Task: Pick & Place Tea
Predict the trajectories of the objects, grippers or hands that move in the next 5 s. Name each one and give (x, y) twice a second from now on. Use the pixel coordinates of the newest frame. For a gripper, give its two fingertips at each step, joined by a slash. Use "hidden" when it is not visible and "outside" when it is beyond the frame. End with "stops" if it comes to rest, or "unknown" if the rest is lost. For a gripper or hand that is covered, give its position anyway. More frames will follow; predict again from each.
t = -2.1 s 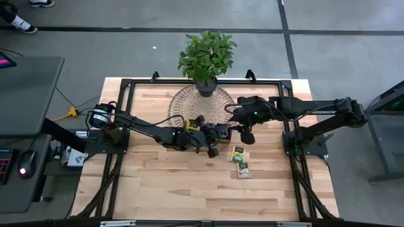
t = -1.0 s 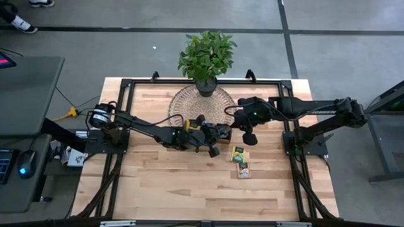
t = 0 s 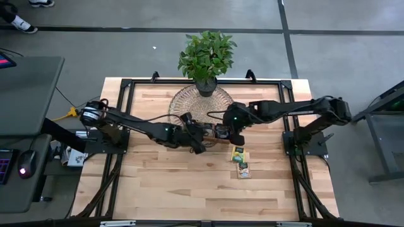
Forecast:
robot's left gripper: (204, 125)/(206, 130) (197, 115)/(200, 120) (197, 115)/(200, 120) (197, 117)/(200, 122) (206, 127)/(208, 133) (225, 153)/(225, 155) (241, 164)/(241, 164) (240, 163)/(240, 163) (239, 159)/(239, 159) stops
robot's right gripper: (226, 128)/(226, 128) (228, 132)/(228, 132) (228, 129)/(228, 129) (228, 130)/(228, 129) (233, 132)/(235, 125) (248, 138)/(251, 131) (248, 148)/(251, 143) stops

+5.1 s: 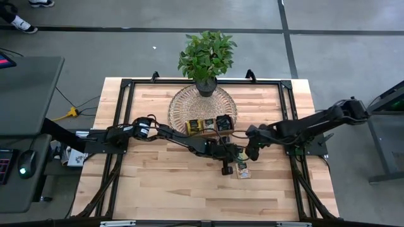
yellow tea packet: (239, 154) (239, 154) (239, 154) (239, 156) (239, 157) (238, 157) (237, 153) (234, 139) (218, 135) (202, 130) (193, 127)
robot's left gripper: (237, 157)/(237, 157) (236, 157)/(236, 157) (236, 158)/(236, 158) (235, 158)/(235, 158) (235, 158)/(236, 158) (233, 156)/(233, 160) (227, 153)/(227, 156) (208, 145)/(208, 146) (190, 134)/(190, 135) (182, 132)/(183, 134) (175, 134)/(175, 135)
robot's right gripper: (245, 148)/(249, 143) (244, 151)/(246, 145) (241, 155)/(243, 149) (242, 154)/(242, 153) (242, 155)/(242, 155) (243, 153)/(243, 153) (242, 149)/(242, 149) (239, 141)/(239, 141) (225, 129)/(225, 129) (203, 134)/(203, 134) (198, 127)/(198, 127)

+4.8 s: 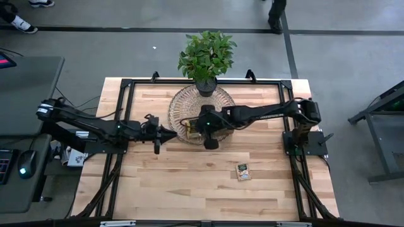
robot's left gripper: (178, 133)/(178, 135) (174, 135)/(174, 136) (174, 137)/(174, 138) (174, 137)/(174, 138) (174, 137)/(174, 139) (177, 140)/(177, 141) (185, 148)/(185, 149) stops
robot's right gripper: (198, 132)/(198, 132) (198, 126)/(198, 126) (198, 125)/(198, 125) (198, 127)/(198, 127) (198, 130)/(198, 124) (215, 137)/(215, 133) (237, 152)/(237, 151) (250, 171)/(250, 171) (248, 175)/(248, 175) stops

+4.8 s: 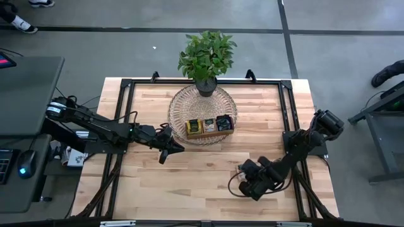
white tea packet: (243, 172) (243, 172) (231, 173) (214, 174) (204, 172) (198, 171) (198, 170) (197, 170) (198, 168) (203, 159) (208, 149)
robot's left gripper: (185, 149)/(185, 151) (184, 150)/(184, 151) (181, 151)/(181, 152) (181, 156)/(181, 157) (183, 162)/(183, 166) (188, 164)/(190, 169) (191, 167)/(193, 172) (190, 169)/(192, 171) (191, 170)/(191, 170) (192, 172)/(192, 172) (202, 155)/(202, 155)
robot's right gripper: (246, 176)/(246, 176) (246, 178)/(246, 178) (234, 178)/(234, 178) (219, 177)/(219, 177) (209, 175)/(209, 175) (204, 173)/(204, 173) (202, 173)/(202, 173) (202, 172)/(202, 172) (201, 172)/(201, 172) (213, 162)/(213, 162) (243, 150)/(243, 150)

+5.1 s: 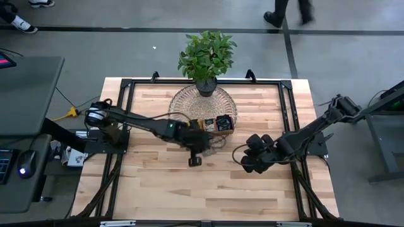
white tea packet: (209, 147) (207, 128) stops
robot's left gripper: (205, 149)/(205, 149) (207, 126)/(207, 126) (207, 121)/(207, 121) (207, 123)/(207, 123) (207, 127)/(207, 127) (209, 120)/(209, 124) (203, 118)/(203, 125) (197, 122)/(198, 128) (174, 124)/(175, 128) (162, 123)/(162, 127) (162, 126)/(162, 130)
robot's right gripper: (244, 152)/(244, 152) (243, 155)/(243, 155) (243, 155)/(243, 155) (244, 155)/(244, 155) (245, 155)/(245, 155) (245, 155)/(245, 155) (245, 155)/(245, 155) (250, 151)/(250, 151) (252, 142)/(252, 142) (250, 125)/(250, 125) (251, 120)/(251, 120)

